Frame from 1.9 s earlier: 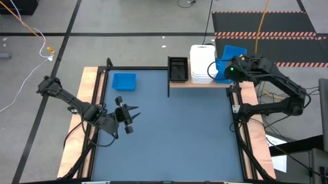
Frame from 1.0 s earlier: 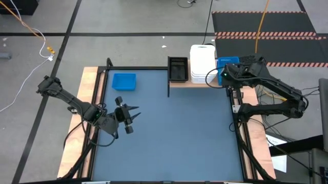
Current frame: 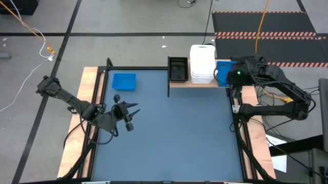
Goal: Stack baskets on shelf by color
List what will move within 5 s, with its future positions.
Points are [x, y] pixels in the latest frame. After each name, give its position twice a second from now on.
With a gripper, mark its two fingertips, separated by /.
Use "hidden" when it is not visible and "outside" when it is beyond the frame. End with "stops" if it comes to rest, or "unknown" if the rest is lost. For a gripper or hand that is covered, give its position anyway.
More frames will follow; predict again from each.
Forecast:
solid blue basket: [124, 82] [124, 82] [124, 82] [125, 81] [125, 80] [139, 99] [160, 121] [174, 122] [176, 122] [176, 122] [179, 125]
robot's left gripper: [139, 104]/[141, 109] [144, 98]/[146, 102] [143, 82]/[147, 84] [134, 83]/[137, 84] [134, 86]/[136, 86] [141, 106]/[141, 106] [160, 132]/[160, 132] [177, 134]/[177, 135] [176, 132]/[178, 135] [170, 119]/[172, 123] [156, 94]/[159, 97]
robot's right gripper: [228, 82]/[229, 77] [198, 108]/[196, 103] [195, 123]/[194, 119] [202, 123]/[201, 118] [206, 121]/[205, 116] [201, 127]/[199, 122] [196, 131]/[194, 126] [189, 132]/[187, 127] [186, 133]/[185, 128] [180, 134]/[179, 129] [180, 136]/[179, 134]

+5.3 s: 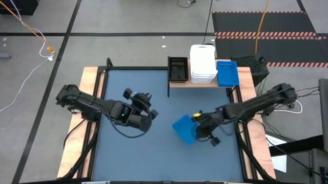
solid blue basket: [187, 129] [208, 103] [227, 71] [234, 62] [231, 64] [229, 67] [226, 69] [226, 70] [227, 71] [227, 71] [231, 69]
robot's left gripper: [149, 93]/[151, 94] [134, 103]/[135, 104] [134, 102]/[135, 103] [136, 101]/[137, 101] [136, 101]/[136, 101] [135, 101]/[136, 102] [135, 101]/[136, 102] [135, 102]/[136, 103] [134, 108]/[135, 109] [137, 116]/[137, 116] [137, 116]/[138, 116]
robot's right gripper: [194, 139]/[194, 139] [216, 116]/[216, 116] [227, 86]/[227, 86] [232, 76]/[232, 76] [227, 78]/[227, 78] [223, 81]/[223, 81] [223, 81]/[223, 81] [224, 81]/[225, 77] [230, 76]/[232, 72] [225, 82]/[227, 78] [228, 80]/[229, 78]

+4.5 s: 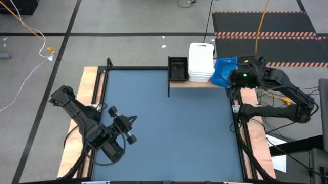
robot's left gripper: [137, 116]/[137, 116] [137, 116]/[138, 116] [137, 115]/[138, 116] [137, 115]/[138, 116] [137, 115]/[138, 116] [137, 115]/[138, 116] [137, 115]/[138, 116] [138, 112]/[138, 113] [138, 110]/[139, 111] [152, 104]/[152, 105] [161, 101]/[161, 101]
robot's right gripper: [225, 82]/[227, 78] [228, 80]/[229, 78] [228, 78]/[229, 77] [230, 79]/[230, 79] [228, 81]/[228, 79] [231, 76]/[233, 72] [223, 95]/[223, 93] [228, 83]/[228, 82] [219, 80]/[219, 80] [198, 100]/[197, 100] [199, 114]/[199, 114]

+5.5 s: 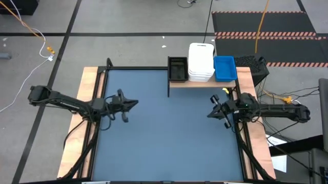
robot's left gripper: [138, 101]/[139, 102] [132, 100]/[132, 101] [128, 96]/[128, 97] [128, 100]/[128, 100] [130, 108]/[130, 109] [131, 111]/[131, 112] [131, 108]/[131, 109] stops
robot's right gripper: [208, 117]/[208, 117] [212, 118]/[212, 118] [211, 117]/[211, 117] [210, 112]/[210, 112] [211, 121]/[211, 121] [214, 124]/[214, 124] [214, 120]/[214, 120] [209, 115]/[209, 115] [214, 113]/[214, 113] [212, 97]/[212, 97] [207, 100]/[207, 100]

